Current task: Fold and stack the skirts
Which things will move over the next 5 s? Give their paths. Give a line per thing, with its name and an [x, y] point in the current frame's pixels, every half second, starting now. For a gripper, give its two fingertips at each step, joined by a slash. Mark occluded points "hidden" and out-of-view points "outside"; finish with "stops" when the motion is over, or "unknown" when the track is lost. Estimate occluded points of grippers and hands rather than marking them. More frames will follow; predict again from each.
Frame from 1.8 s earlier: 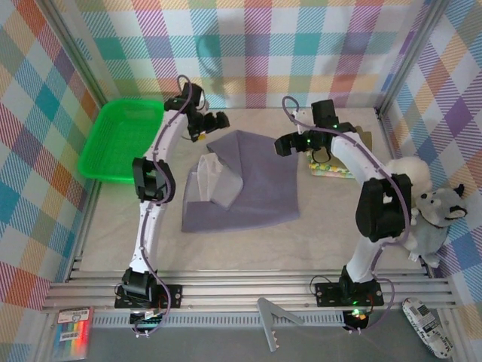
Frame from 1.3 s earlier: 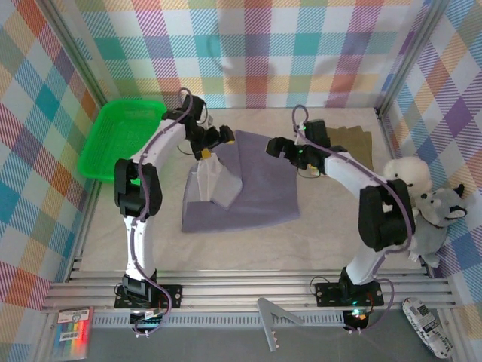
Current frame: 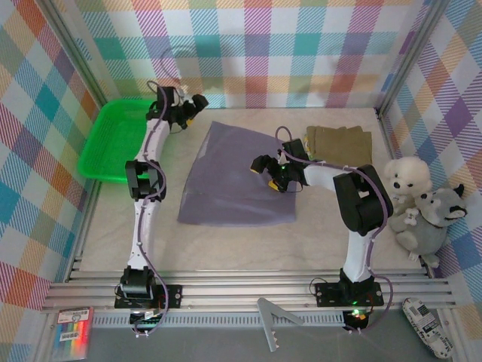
robot's left gripper: [196, 118]/[208, 105] [205, 119]/[224, 109] [216, 149]/[234, 138] [213, 131]/[228, 118] [196, 134]/[214, 119] [202, 206]/[219, 188] [190, 200]/[210, 185] [177, 208]/[197, 191] [155, 221]/[170, 206] [164, 224]/[171, 215] [169, 222]/[175, 216]
robot's right gripper: [252, 171]/[268, 185] [258, 177]/[275, 189] [257, 178]/[274, 192] [255, 179]/[272, 192] [272, 182]/[291, 195] [272, 196]/[290, 209] [267, 193]/[284, 207] [267, 194]/[285, 206] [272, 188]/[291, 202] stops

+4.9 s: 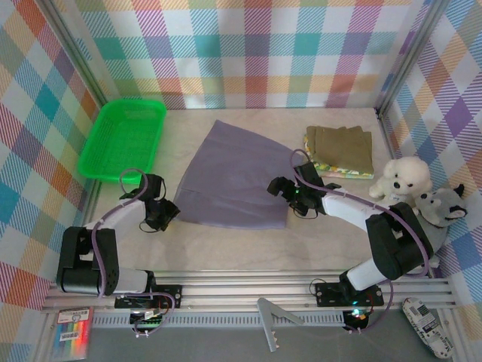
robot's left gripper: [169, 222]/[175, 215] [171, 215]/[174, 212] [170, 212]/[170, 212] [170, 218]/[170, 218] [170, 219]/[170, 219] [169, 220]/[169, 220] [153, 206]/[154, 206] [173, 142]/[173, 142] [196, 133]/[197, 133] [192, 144]/[213, 133] [208, 156]/[228, 144]
robot's right gripper: [271, 191]/[290, 204] [271, 190]/[290, 204] [273, 200]/[292, 208] [262, 230]/[267, 220] [273, 231]/[273, 223] [273, 229]/[273, 229] [267, 228]/[267, 227] [277, 186]/[277, 186] [285, 181]/[285, 181] [279, 176]/[296, 171] [251, 178]/[271, 186]

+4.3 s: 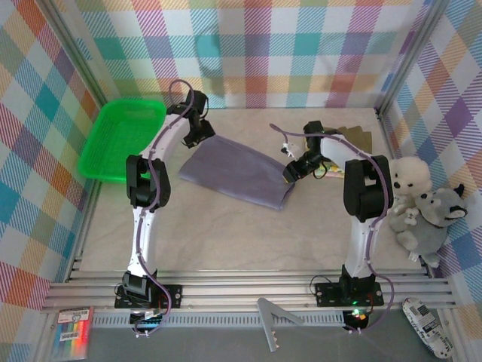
purple skirt: [237, 172] [237, 173] [237, 174] [240, 193] [240, 200] [240, 200] [240, 200] [240, 200] [240, 196] [238, 191] [237, 190]
robot's left gripper: [194, 143]/[207, 136] [203, 151]/[223, 139] [209, 164]/[227, 151] [205, 191]/[223, 175] [188, 186]/[209, 171] [178, 178]/[198, 169] [186, 179]/[197, 175] [193, 176]/[193, 176] [187, 169]/[187, 169] [180, 158]/[180, 158] [185, 161]/[186, 161]
robot's right gripper: [286, 179]/[292, 176] [261, 171]/[281, 175] [250, 182]/[269, 195] [262, 197]/[284, 207] [285, 188]/[307, 194] [289, 187]/[303, 189] [288, 189]/[298, 190] [293, 187]/[294, 187] [295, 183]/[295, 183] [296, 170]/[296, 170] [291, 169]/[292, 170]

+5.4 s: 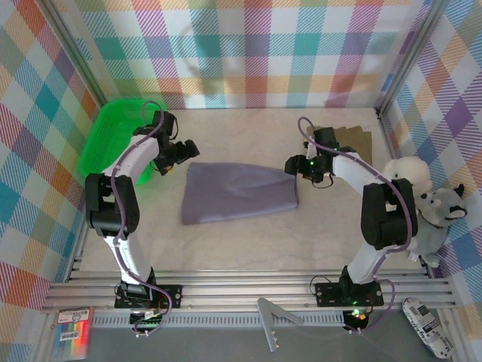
robot's left gripper: [173, 169]/[194, 156] [213, 197]/[231, 180] [209, 199]/[226, 180] [210, 164]/[226, 146] [208, 169]/[223, 151] [206, 171]/[224, 155] [217, 183]/[237, 173] [235, 202]/[241, 199] [235, 210]/[240, 208] [235, 210]/[241, 208] [239, 210]/[247, 207]
robot's right gripper: [287, 171]/[302, 176] [256, 186]/[274, 198] [262, 183]/[279, 197] [243, 157]/[257, 170] [256, 156]/[271, 170] [280, 158]/[296, 172] [292, 175]/[311, 189] [288, 193]/[301, 206] [285, 197]/[295, 208] [286, 201]/[291, 206] [289, 204]/[290, 205]

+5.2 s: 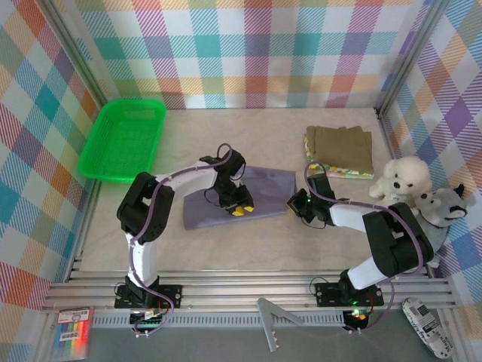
purple skirt: [239, 195] [239, 196] [239, 196] [239, 196] [237, 196] [223, 197] [216, 199] [213, 200] stops
robot's left gripper: [244, 214]/[251, 211] [244, 217]/[252, 214] [198, 195]/[219, 181] [180, 202]/[200, 190] [183, 207]/[191, 202] [184, 206]/[187, 205] [184, 206]/[187, 204] [184, 206]/[187, 204] [184, 206]/[188, 203] [184, 203]/[191, 198] [178, 192]/[186, 185]
robot's right gripper: [289, 204]/[290, 205] [289, 204]/[290, 205] [290, 204]/[290, 204] [290, 204]/[290, 205] [289, 203]/[290, 204] [264, 180]/[265, 180] [221, 194]/[222, 194] [199, 208]/[199, 207] [197, 213]/[198, 213] [195, 220]/[209, 211] [220, 181]/[242, 176]

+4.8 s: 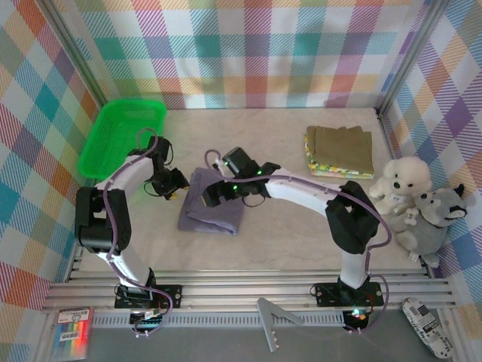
purple skirt: [212, 202] [212, 202] [212, 202] [220, 195] [225, 191] [225, 190] [225, 190] [224, 187] [222, 186] [224, 186] [226, 190]
robot's left gripper: [177, 195]/[186, 189] [208, 193]/[215, 187] [202, 211]/[208, 206] [196, 203]/[204, 200] [210, 184]/[221, 181] [189, 187]/[203, 180] [190, 190]/[203, 183] [192, 188]/[198, 184] [192, 192]/[192, 192] [193, 192]/[193, 192] [196, 192]/[197, 191]
robot's right gripper: [207, 199]/[228, 189] [227, 177]/[237, 175] [228, 186]/[228, 186] [236, 202]/[236, 202] [246, 198]/[253, 202] [244, 172]/[254, 172] [240, 176]/[244, 175] [234, 172]/[234, 172] [224, 167]/[229, 165] [229, 173]/[229, 173] [236, 175]/[237, 175]

